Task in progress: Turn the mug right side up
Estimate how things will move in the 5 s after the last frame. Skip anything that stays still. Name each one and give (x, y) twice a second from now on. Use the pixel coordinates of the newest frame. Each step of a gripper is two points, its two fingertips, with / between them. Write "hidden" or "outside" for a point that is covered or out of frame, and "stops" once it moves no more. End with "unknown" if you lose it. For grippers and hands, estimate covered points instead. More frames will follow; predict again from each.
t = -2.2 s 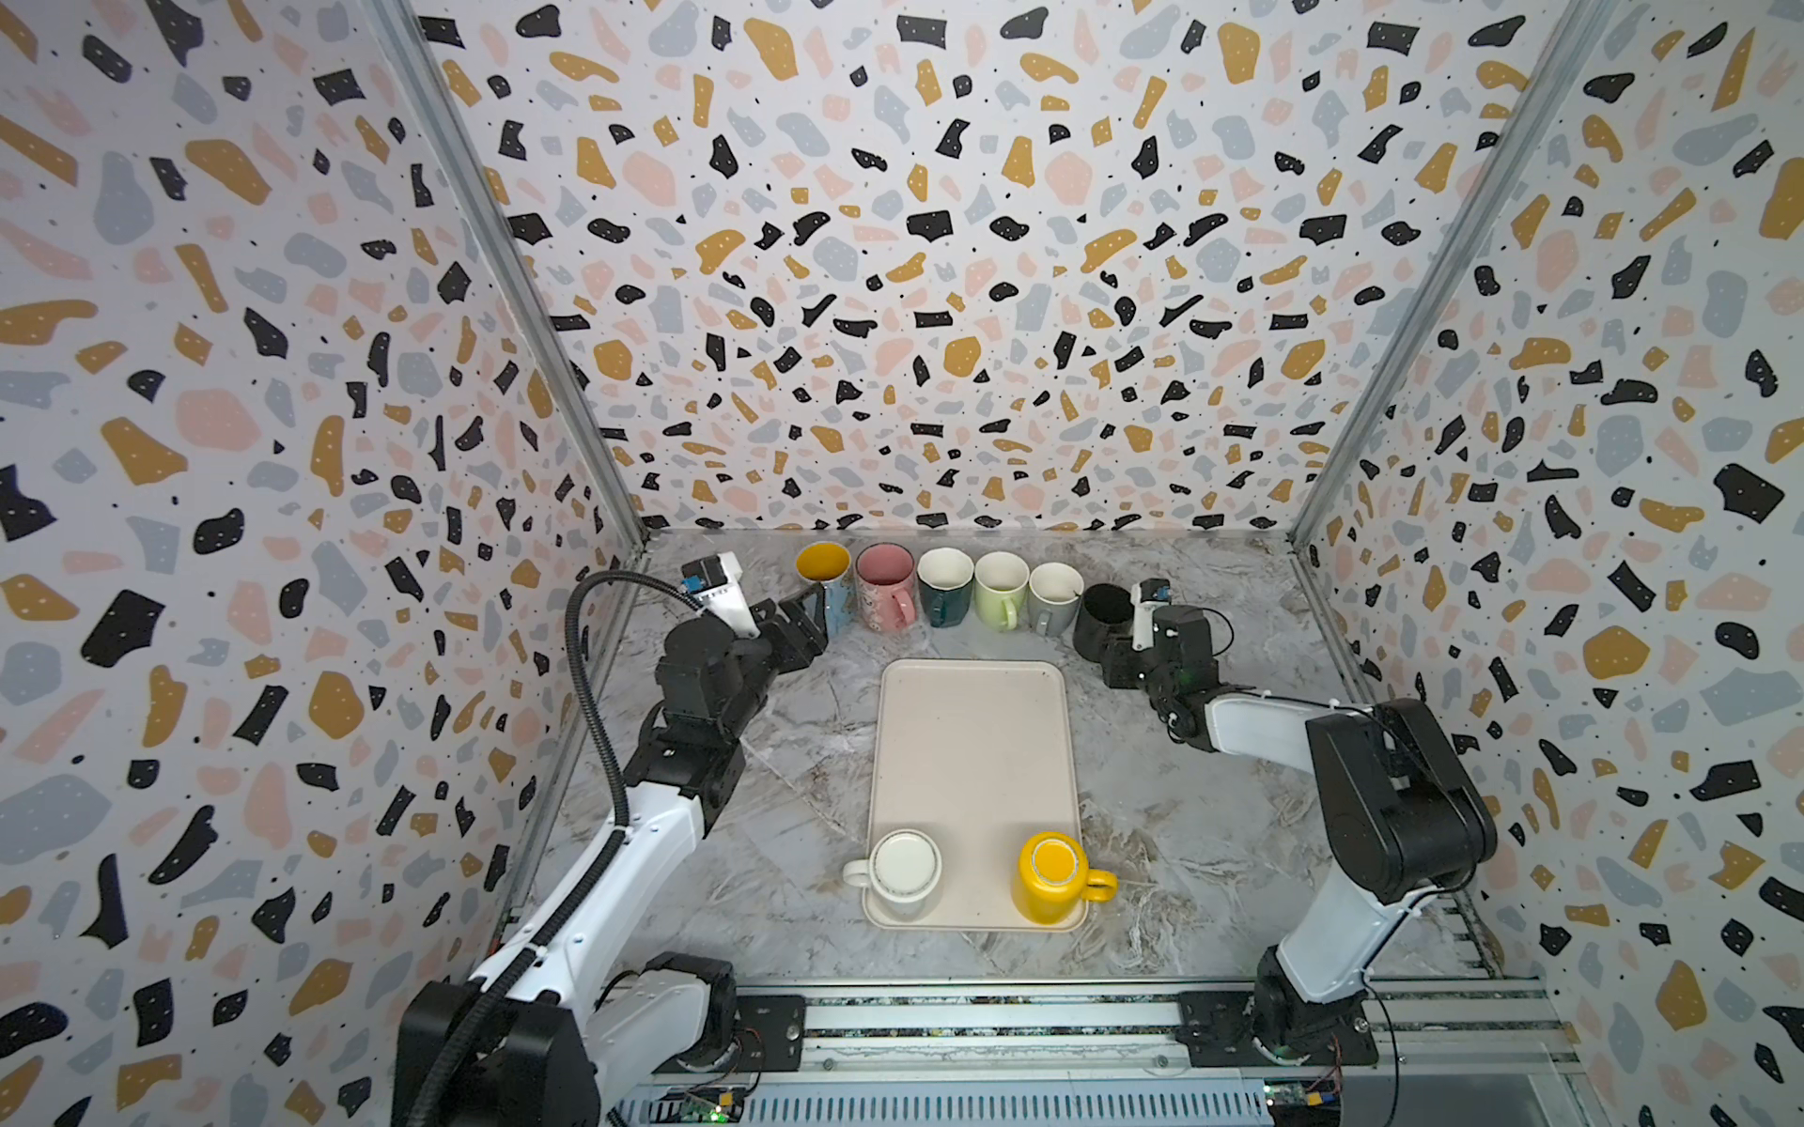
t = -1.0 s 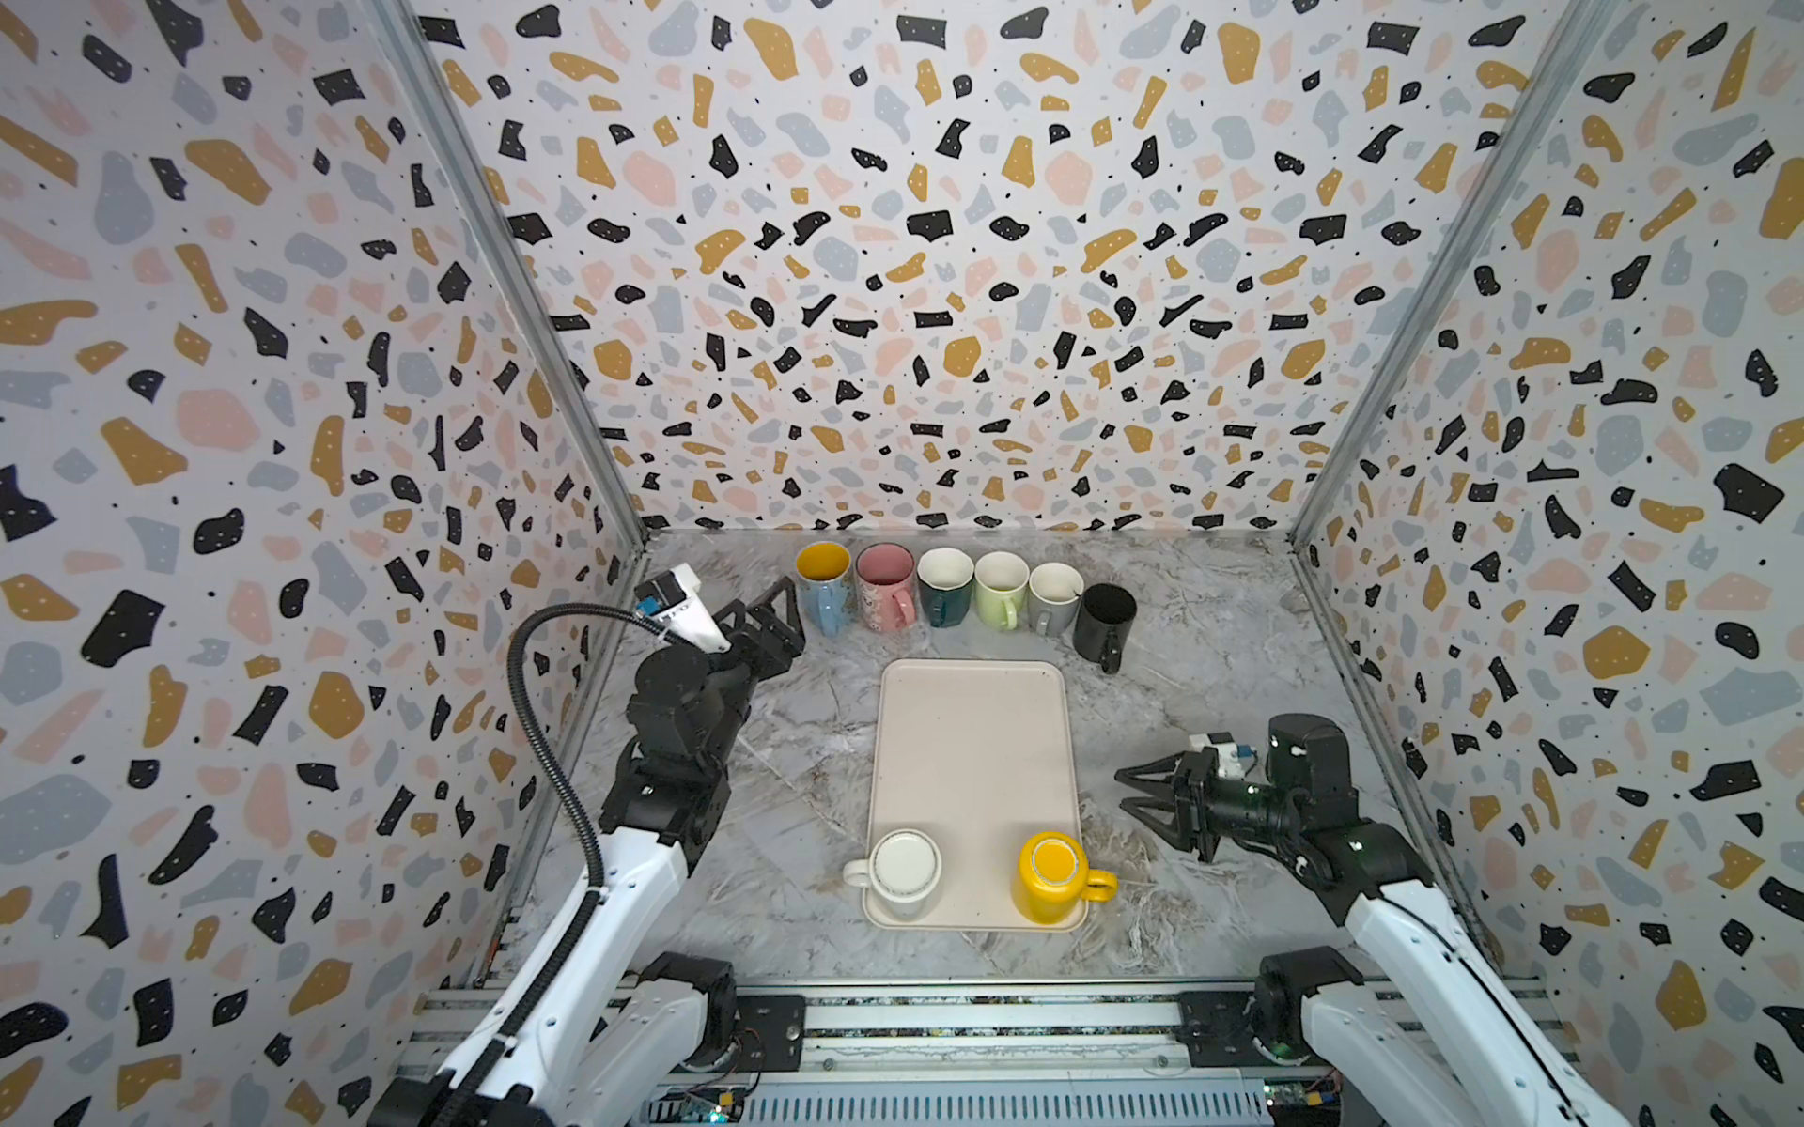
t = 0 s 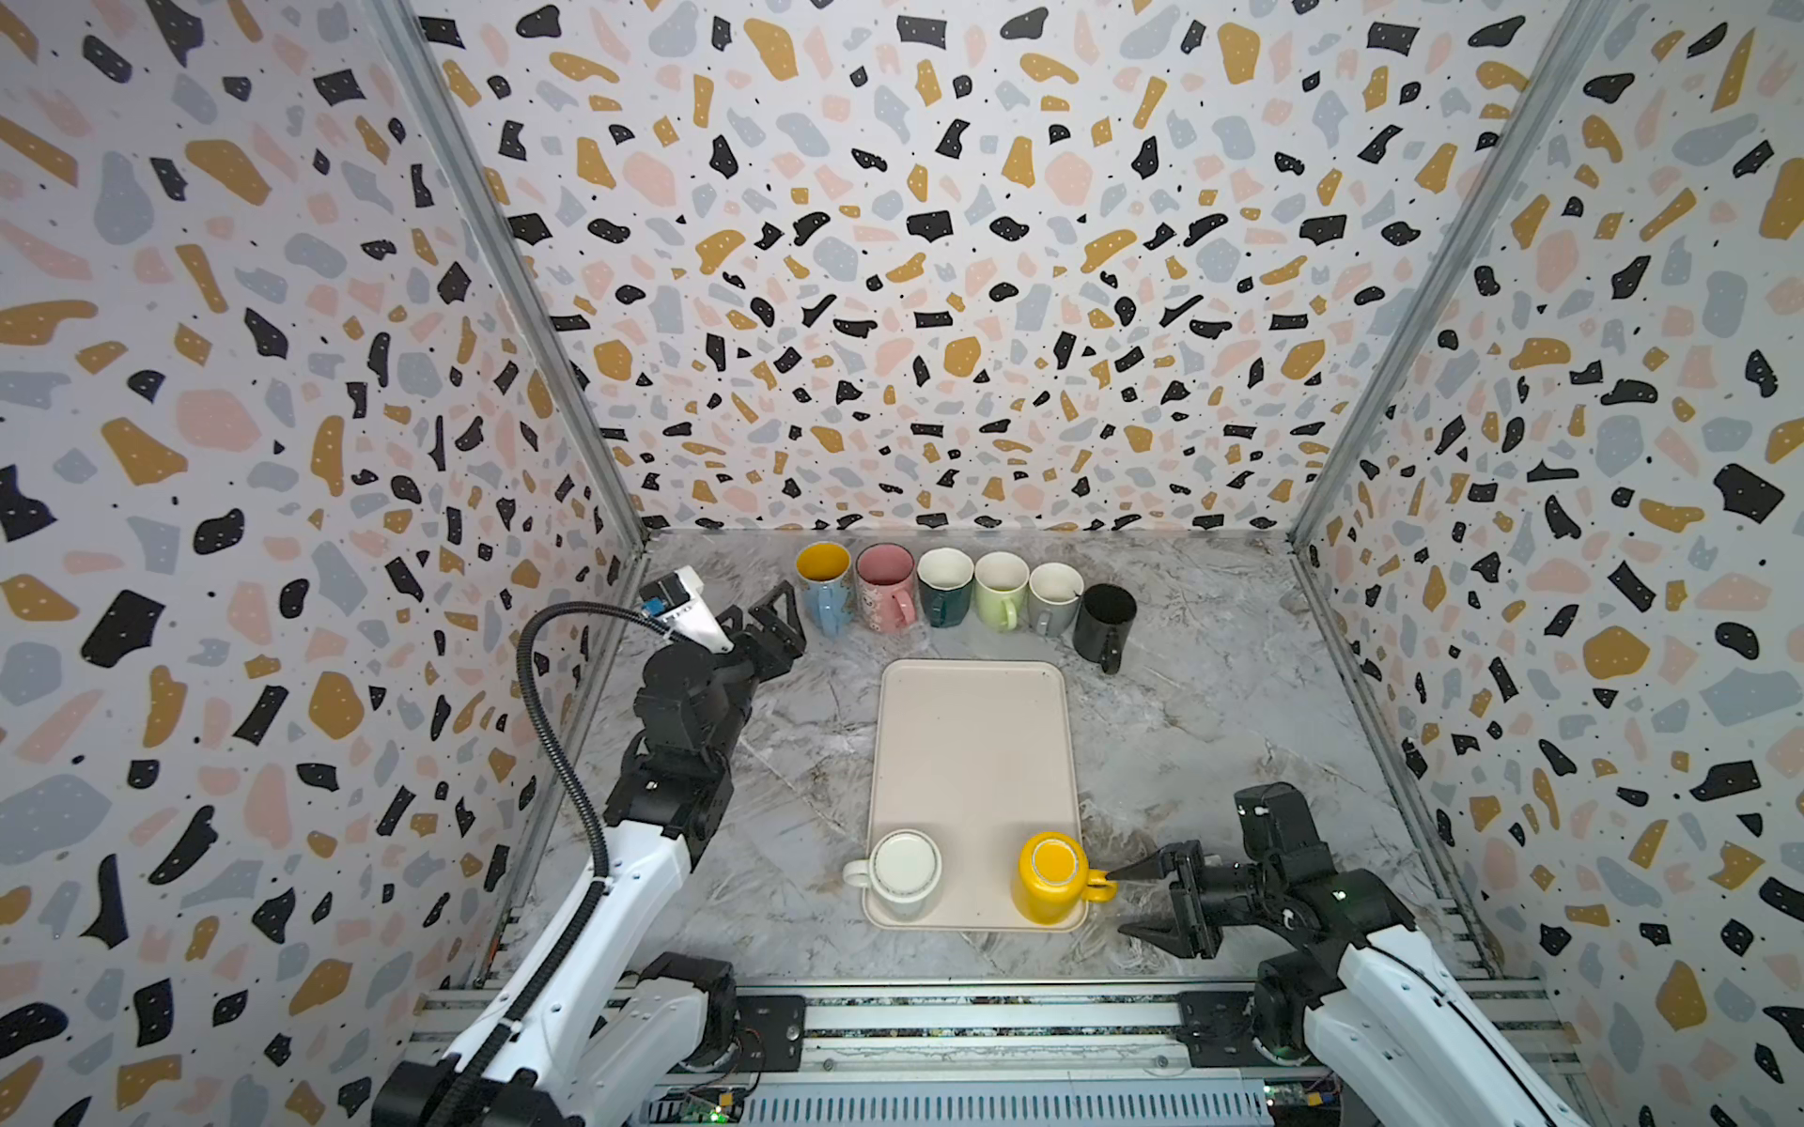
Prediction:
yellow mug: (1051, 876) (1051, 876) (1051, 876) (1051, 888) (1044, 866) (1032, 814) (1007, 784) (994, 743) (1023, 685) (1032, 656) (1026, 665)
robot's left gripper: (741, 608)/(787, 588) (739, 608)/(787, 588) (737, 610)/(786, 589) (734, 611)/(784, 589) (731, 611)/(782, 589) (736, 611)/(786, 589) (772, 609)/(817, 594) (842, 583)/(877, 581) (921, 624)/(954, 633) (956, 647)/(989, 662) (968, 660)/(1000, 674)
robot's right gripper: (1107, 880)/(1119, 929) (1097, 866)/(1108, 914) (1089, 863)/(1099, 902) (1081, 858)/(1086, 878) (1071, 837)/(1074, 848) (1056, 771)/(1059, 780) (1018, 751)/(1025, 753) (1002, 736)/(1010, 729) (1009, 707)/(1018, 699) (1007, 687)/(1016, 681) (996, 697)/(1002, 691)

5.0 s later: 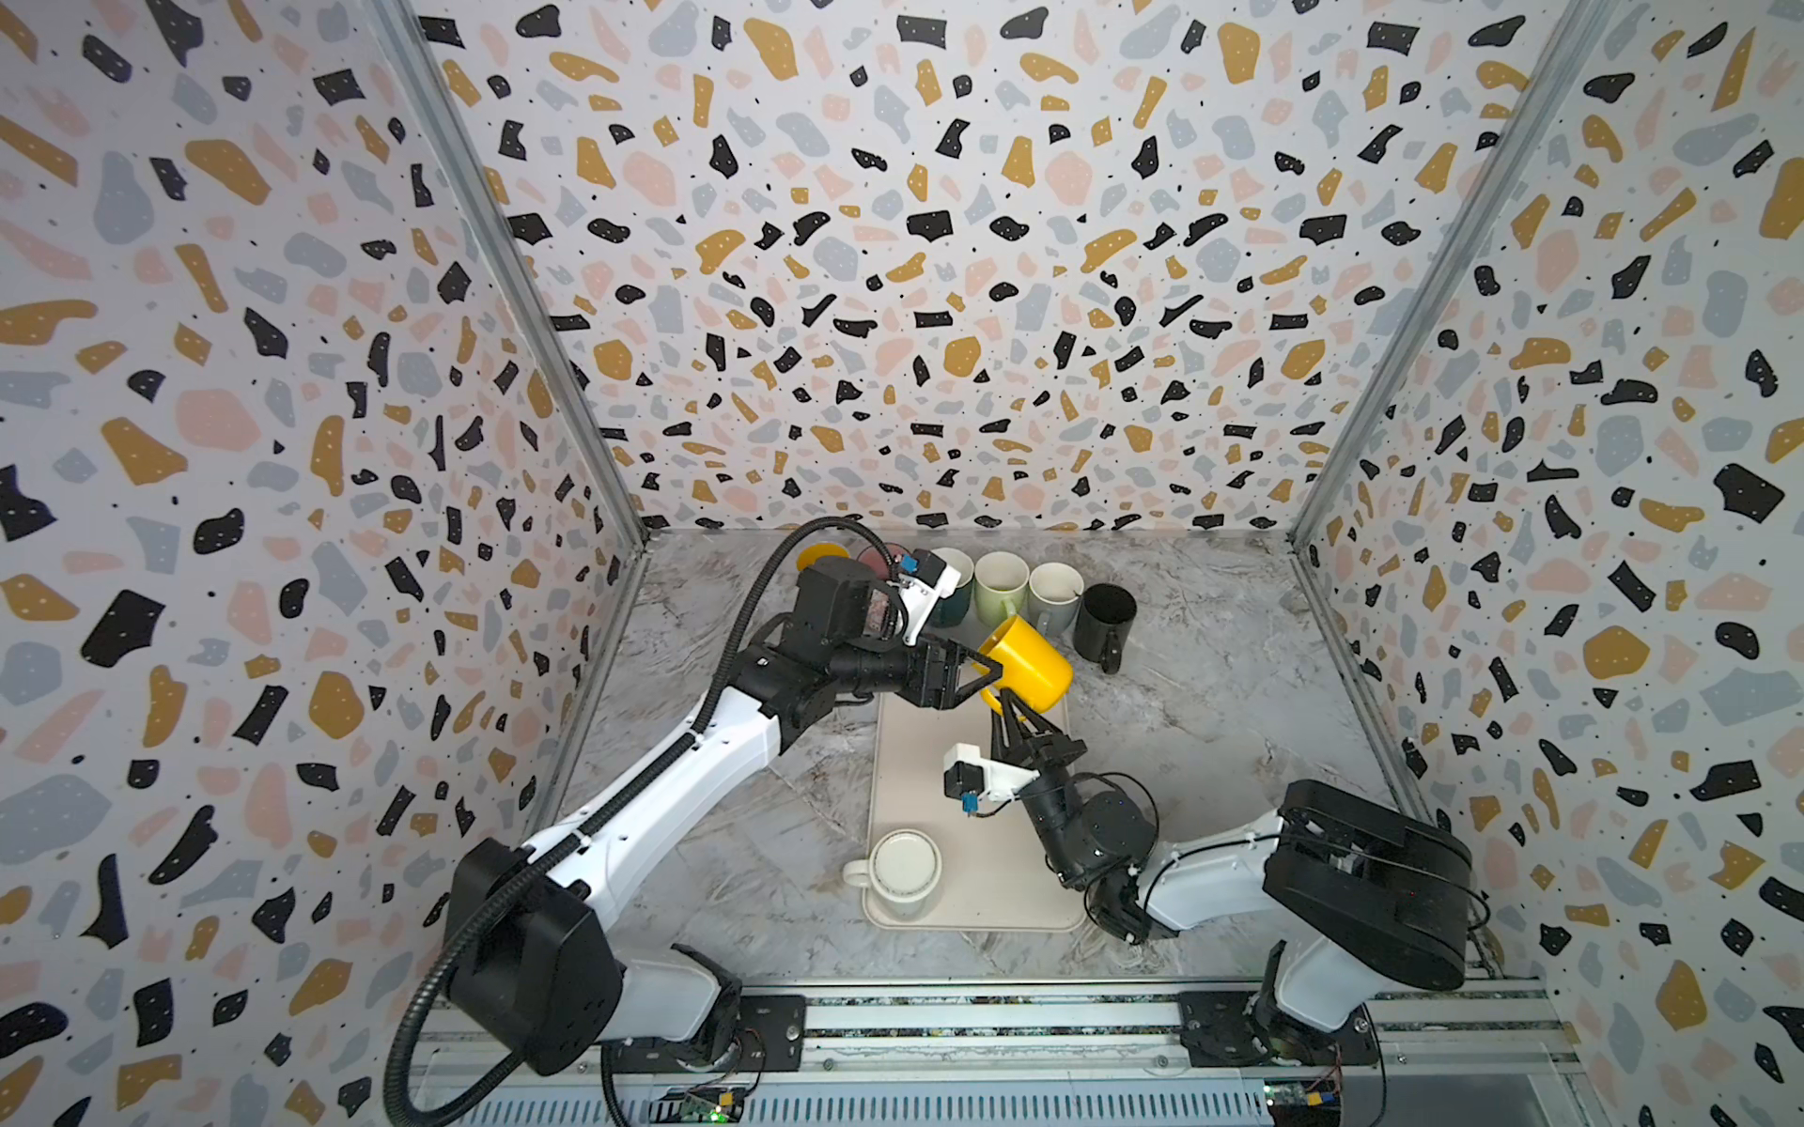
robot's left gripper: (968, 660)/(1000, 674) (972, 666)/(1000, 678) (977, 673)/(1000, 682) (987, 680)/(996, 683) (985, 684)/(992, 686) (985, 683)/(990, 684) (983, 683)/(988, 684) (981, 688)/(992, 690) (987, 701)/(993, 703) stops

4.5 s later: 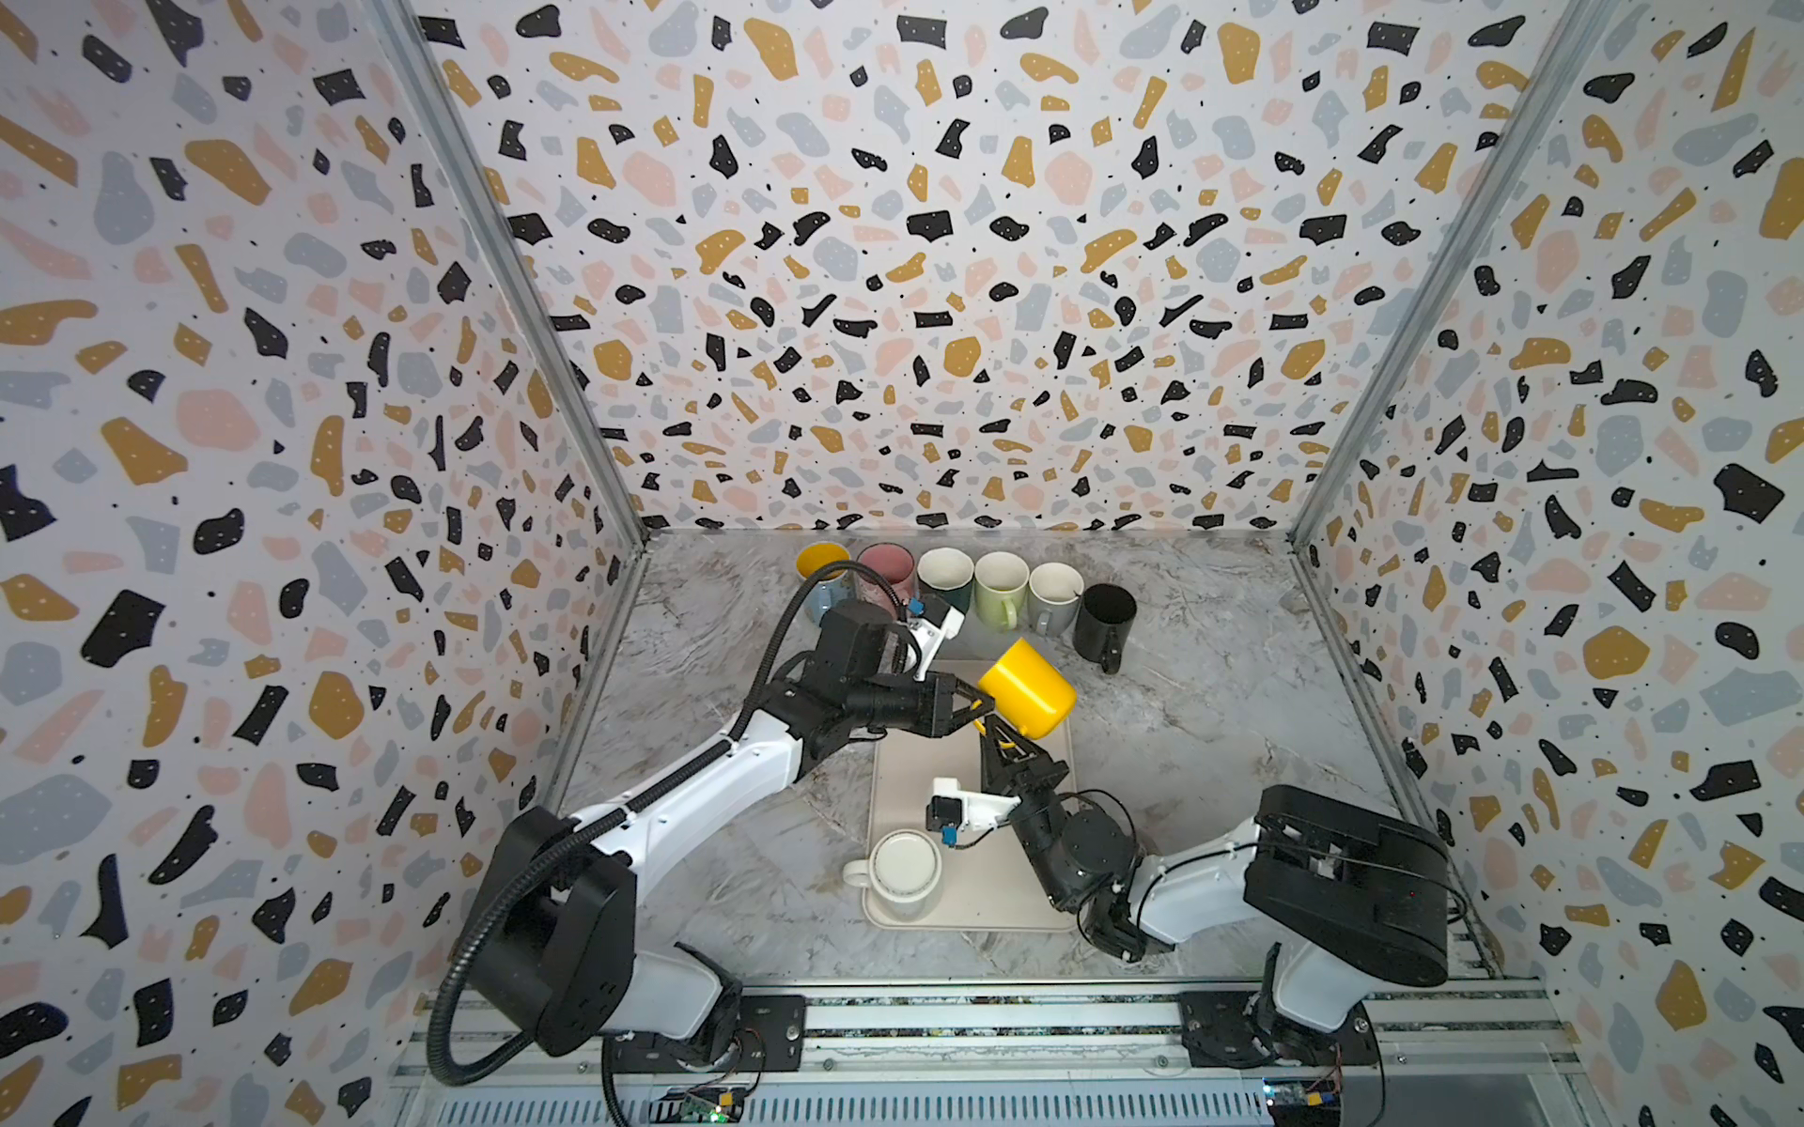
yellow mug: (1026, 690) (1020, 692) (1015, 688) (1013, 683) (1016, 690) (1020, 700) (1015, 704) (996, 701) (951, 685) (893, 667) (841, 662)
robot's left gripper: (987, 708)/(992, 709) (986, 711)/(991, 712) (979, 700)/(984, 701) (977, 701)/(986, 702) (982, 724)/(995, 725) (988, 730)/(993, 729) (982, 729)/(987, 729) (968, 717)/(973, 717) (928, 707)/(933, 707) (884, 686)/(891, 685) (829, 678)/(836, 677)
robot's right gripper: (984, 724)/(988, 717) (985, 728)/(993, 717) (989, 714)/(994, 707) (985, 711)/(991, 705) (987, 721)/(992, 715) (986, 734)/(990, 728) (981, 741)/(987, 731) (978, 747)/(985, 732) (989, 732)/(1002, 716) (1012, 723)/(1033, 705) (1062, 693)/(1110, 672)

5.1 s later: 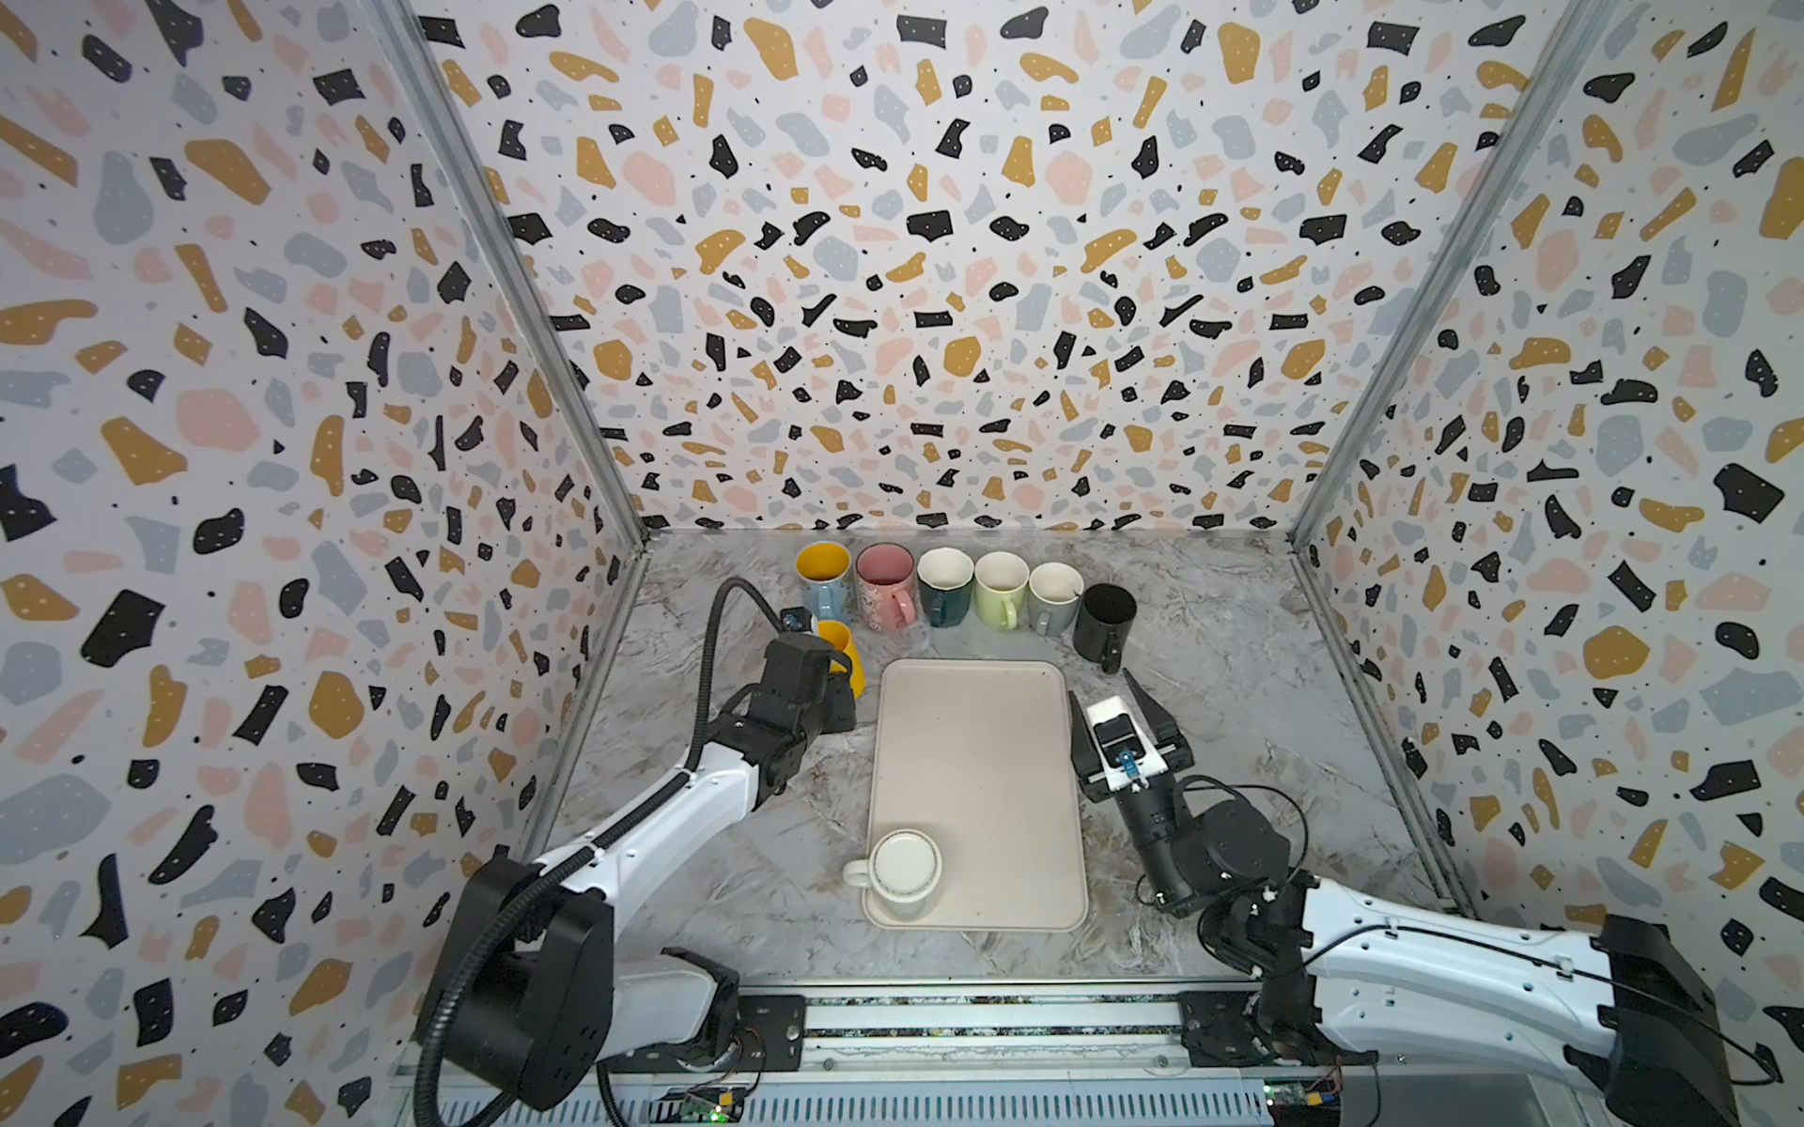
robot's left gripper: (826, 684)/(834, 683) (811, 703)/(818, 703) (813, 699)/(819, 699) (809, 698)/(823, 697) (798, 690)/(833, 685) (790, 688)/(830, 679) (834, 746)/(863, 723) (850, 831)/(865, 801) (846, 880)/(859, 847) (859, 881)/(873, 847) (877, 858)/(885, 838)
robot's right gripper: (1070, 694)/(1120, 672) (1070, 706)/(1120, 682) (1070, 706)/(1121, 682) (1069, 705)/(1120, 682) (1068, 705)/(1120, 682) (1038, 713)/(1090, 685) (1014, 707)/(1062, 680) (1006, 703)/(1053, 677) stops

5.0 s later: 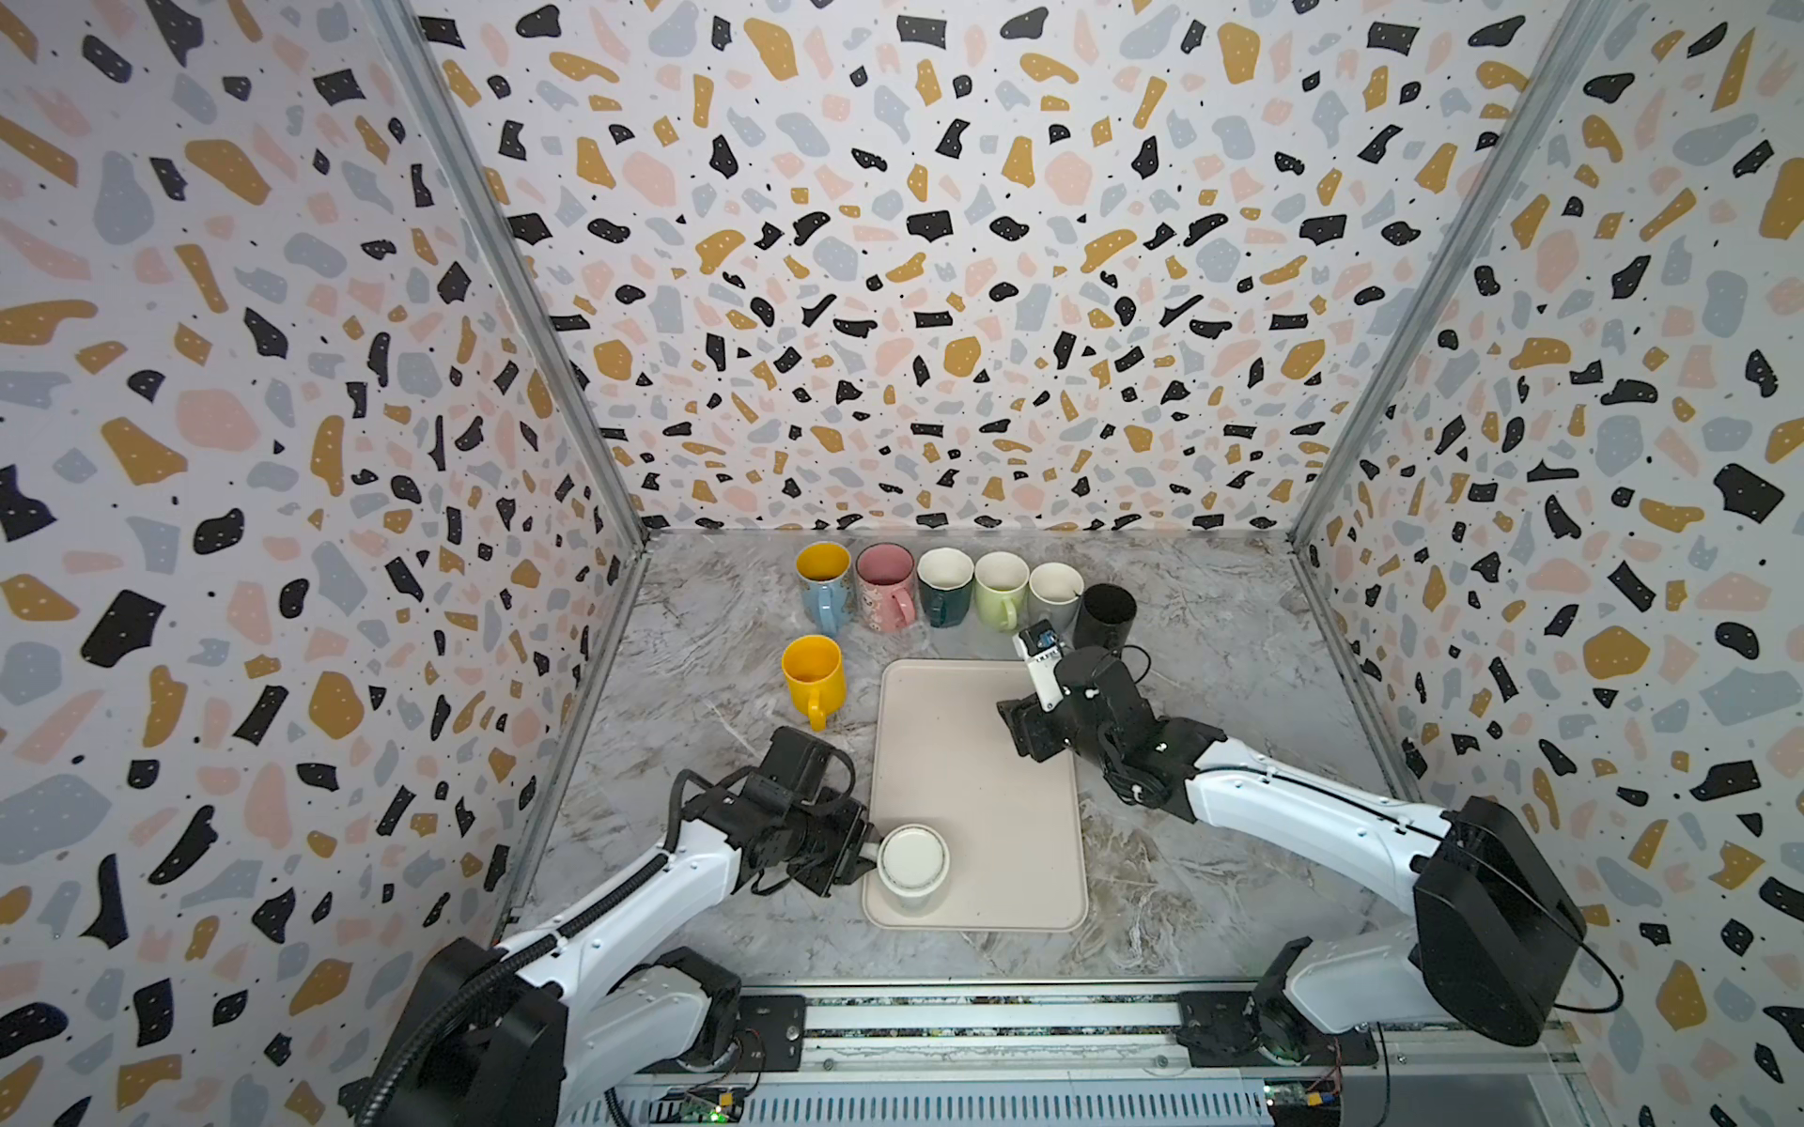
white mug with red interior: (910, 865) (925, 837) (919, 744) (916, 702) (899, 702) (915, 706) (924, 708) (931, 711) stops
robot's left gripper: (877, 858)/(885, 838) (896, 821)/(897, 814) (900, 701)/(903, 697) (936, 662)/(939, 662) (966, 700)/(969, 702) (980, 721)/(982, 723) (975, 729)/(976, 731) (984, 740)/(985, 742) stops
robot's right gripper: (1001, 705)/(1046, 683) (1005, 704)/(1049, 683) (1018, 695)/(1063, 676) (1026, 700)/(1069, 681) (1042, 661)/(1085, 640) (1015, 651)/(1055, 618) (992, 707)/(1016, 664) (986, 738)/(998, 690) (982, 752)/(991, 712) (975, 748)/(982, 719) (972, 745)/(974, 736)

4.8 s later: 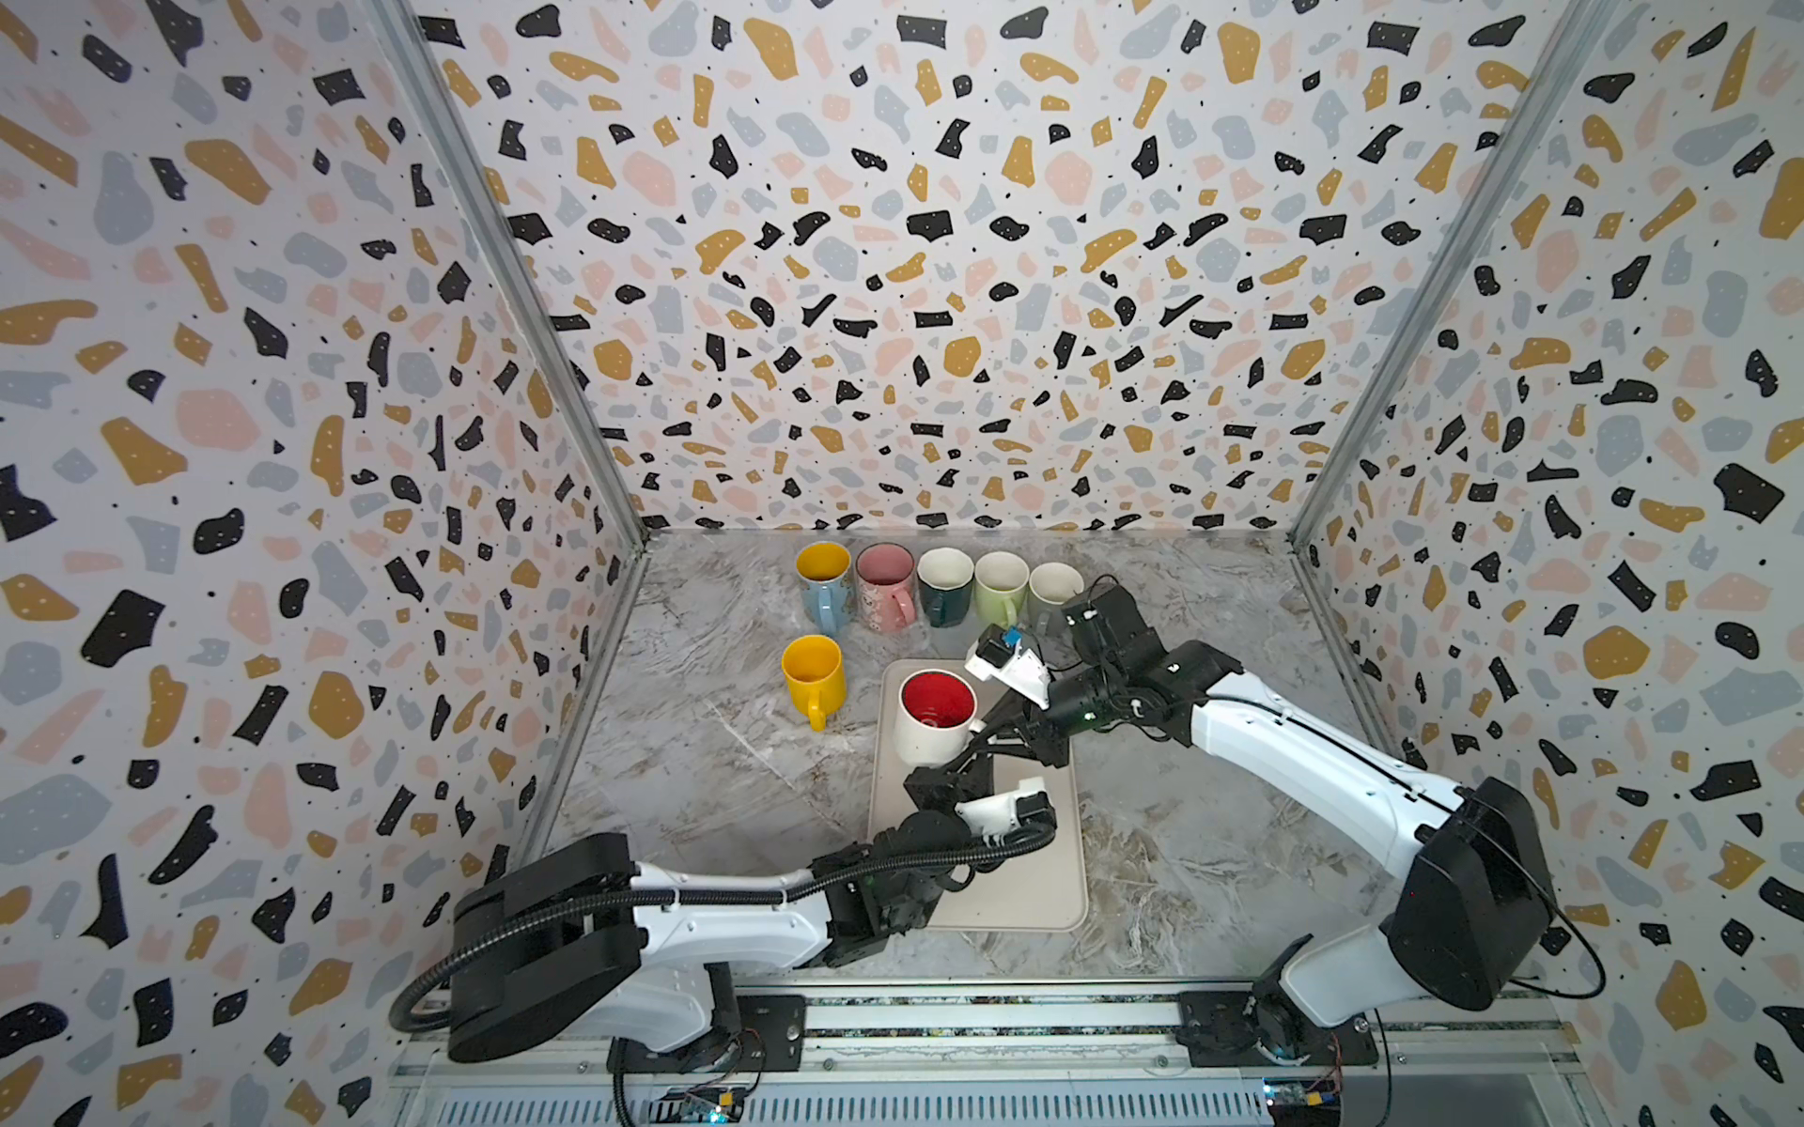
white mug with red interior: (939, 716) (945, 701) (961, 686) (1001, 668) (1060, 678) (1092, 694) (1125, 710) stops
robot's left gripper: (989, 747)/(990, 749) (983, 741)/(985, 744) (973, 719)/(984, 730) (944, 698)/(965, 712) (839, 642)/(885, 650) (766, 637)/(833, 628) (753, 642)/(815, 624) (760, 644)/(817, 624) (764, 637)/(820, 617) stops
robot's right gripper: (973, 745)/(975, 736) (970, 739)/(973, 730) (987, 727)/(991, 718) (1018, 700)/(1025, 694) (1074, 709)/(1084, 706) (1115, 729)/(1125, 728) (1126, 747)/(1137, 746) (1122, 742)/(1132, 742) (1119, 745)/(1129, 745) stops

